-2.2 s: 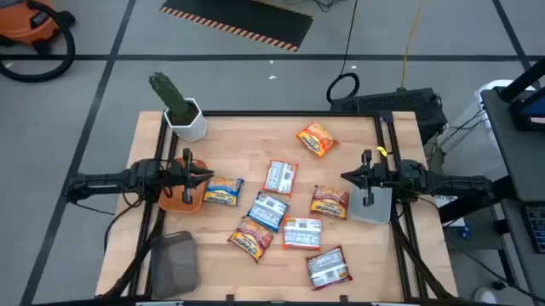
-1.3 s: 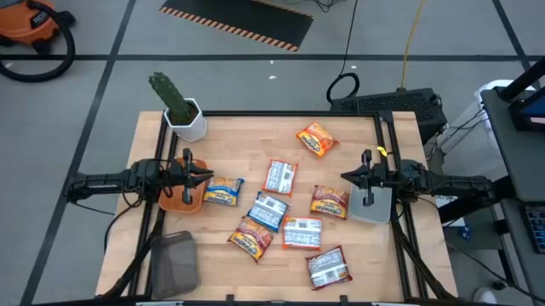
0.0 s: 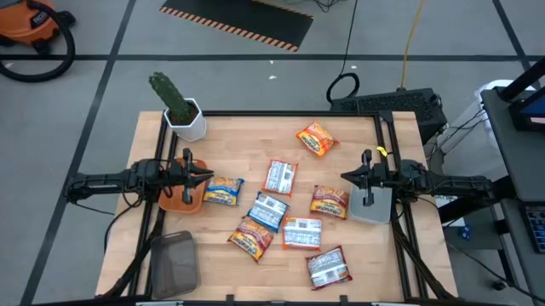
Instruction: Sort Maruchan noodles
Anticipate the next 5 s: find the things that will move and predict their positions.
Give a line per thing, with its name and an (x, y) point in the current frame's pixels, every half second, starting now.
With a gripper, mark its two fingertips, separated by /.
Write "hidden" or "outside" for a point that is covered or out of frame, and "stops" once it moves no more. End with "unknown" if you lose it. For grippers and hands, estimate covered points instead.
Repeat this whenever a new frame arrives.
robot's right gripper: (341, 177)/(341, 177) (341, 177)/(341, 177) (341, 177)/(341, 177) (341, 177)/(341, 177) (341, 177)/(341, 177) (341, 177)/(341, 177) (341, 177)/(341, 177) (342, 176)/(342, 176) (349, 169)/(349, 169) (348, 155)/(348, 155) (330, 145)/(330, 145)

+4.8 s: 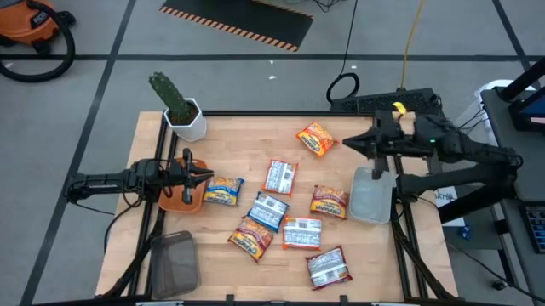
robot's left gripper: (213, 172)/(214, 175) (213, 172)/(213, 175) (212, 173)/(212, 176) (208, 167)/(208, 170) (222, 165)/(222, 168) (238, 183)/(238, 185) (247, 186)/(247, 189) (245, 197)/(245, 200) (246, 203)/(245, 206) stops
robot's right gripper: (339, 143)/(339, 143) (318, 152)/(318, 152) (299, 165)/(299, 165) (300, 175)/(300, 175) (304, 175)/(304, 175) (298, 174)/(298, 174) (294, 169)/(295, 164) (295, 165)/(297, 157) (297, 170)/(298, 162) (293, 168)/(294, 160) (289, 170)/(290, 163)

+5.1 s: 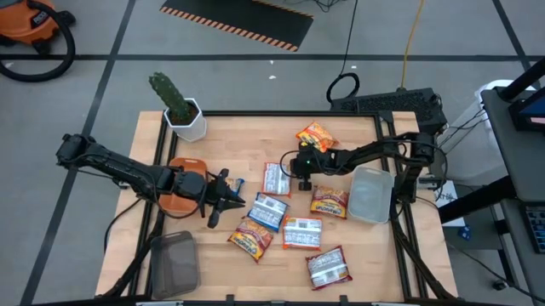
orange Maruchan noodle packet: (277, 179) (279, 175) (281, 172) (284, 170) (289, 172) (290, 179) (288, 184) (288, 187) (289, 188) (290, 188) (290, 196)
robot's left gripper: (245, 203)/(245, 206) (245, 204)/(244, 207) (245, 203)/(245, 206) (246, 204)/(246, 208) (246, 203)/(244, 213) (255, 191)/(254, 211) (270, 186)/(271, 208) (284, 184)/(288, 206) (285, 180)/(289, 196) (286, 185)/(288, 194) (287, 194)/(288, 203)
robot's right gripper: (289, 170)/(289, 164) (288, 164)/(288, 164) (285, 158)/(285, 158) (288, 160)/(288, 160) (296, 165)/(296, 165) (299, 168)/(299, 168) (299, 172)/(299, 172) (299, 175)/(299, 175) (297, 179)/(297, 179) (299, 188)/(299, 188) (305, 198)/(309, 184)

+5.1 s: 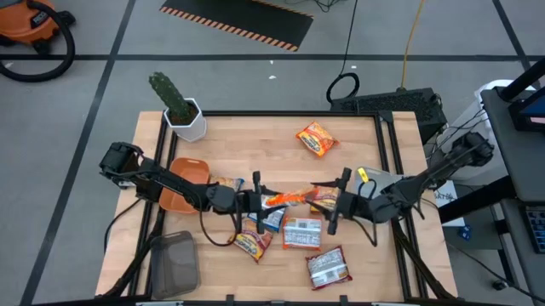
orange Maruchan noodle packet: (290, 198) (289, 202) (288, 205) (288, 206) (304, 198) (315, 191) (323, 196) (336, 201) (354, 196) (369, 189) (370, 192)
robot's left gripper: (287, 195)/(288, 205) (287, 197)/(287, 207) (288, 200)/(287, 209) (288, 197)/(287, 210) (282, 192)/(285, 209) (274, 194)/(276, 210) (270, 189)/(273, 205) (277, 181)/(278, 198) (282, 174)/(283, 191) stops
robot's right gripper: (306, 200)/(311, 183) (300, 212)/(302, 194) (294, 213)/(295, 198) (296, 210)/(296, 202) (311, 203)/(312, 195) (318, 198)/(319, 190) (328, 205)/(330, 198) (342, 207)/(344, 201) (362, 206)/(365, 200) (371, 195)/(375, 189) (374, 191)/(379, 185)

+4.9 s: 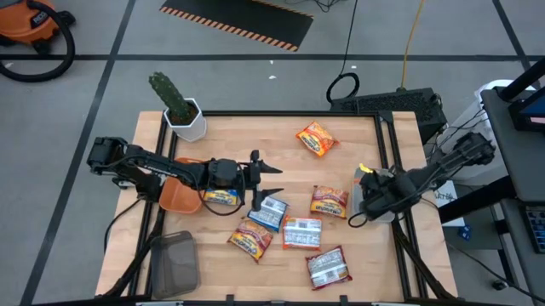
robot's left gripper: (282, 172)/(283, 188) (281, 173)/(282, 190) (278, 178)/(279, 193) (275, 180)/(276, 196) (272, 178)/(274, 193) (271, 182)/(273, 197) (271, 179)/(273, 194) (272, 188)/(273, 204) (273, 196)/(270, 212) (258, 204)/(256, 219) (252, 216)/(250, 231)
robot's right gripper: (374, 193)/(378, 187) (379, 189)/(383, 183) (377, 204)/(383, 195) (377, 211)/(382, 204) (354, 202)/(359, 194) (359, 200)/(365, 194) (341, 201)/(347, 194) (317, 199)/(320, 190) (305, 179)/(309, 171) (293, 178)/(296, 170) (288, 197)/(290, 189)

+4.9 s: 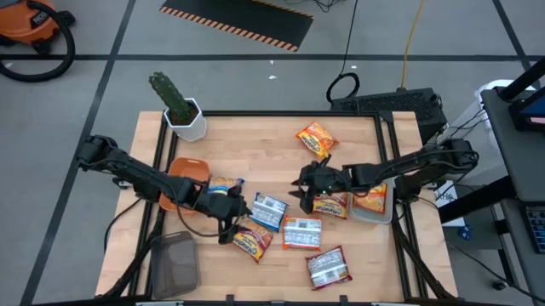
robot's left gripper: (253, 214)/(250, 230) (253, 214)/(250, 230) (248, 214)/(245, 230) (249, 206)/(248, 222) (253, 195)/(252, 211) (253, 193)/(253, 209) (253, 195)/(252, 211) (250, 196)/(250, 211) (251, 199)/(250, 215) (250, 202)/(250, 217) (249, 207)/(248, 223)
robot's right gripper: (288, 193)/(291, 185) (286, 208)/(289, 200) (277, 211)/(279, 203) (278, 209)/(279, 200) (276, 207)/(276, 197) (277, 207)/(278, 197) (280, 207)/(281, 197) (287, 208)/(288, 197) (286, 210)/(286, 200) stops

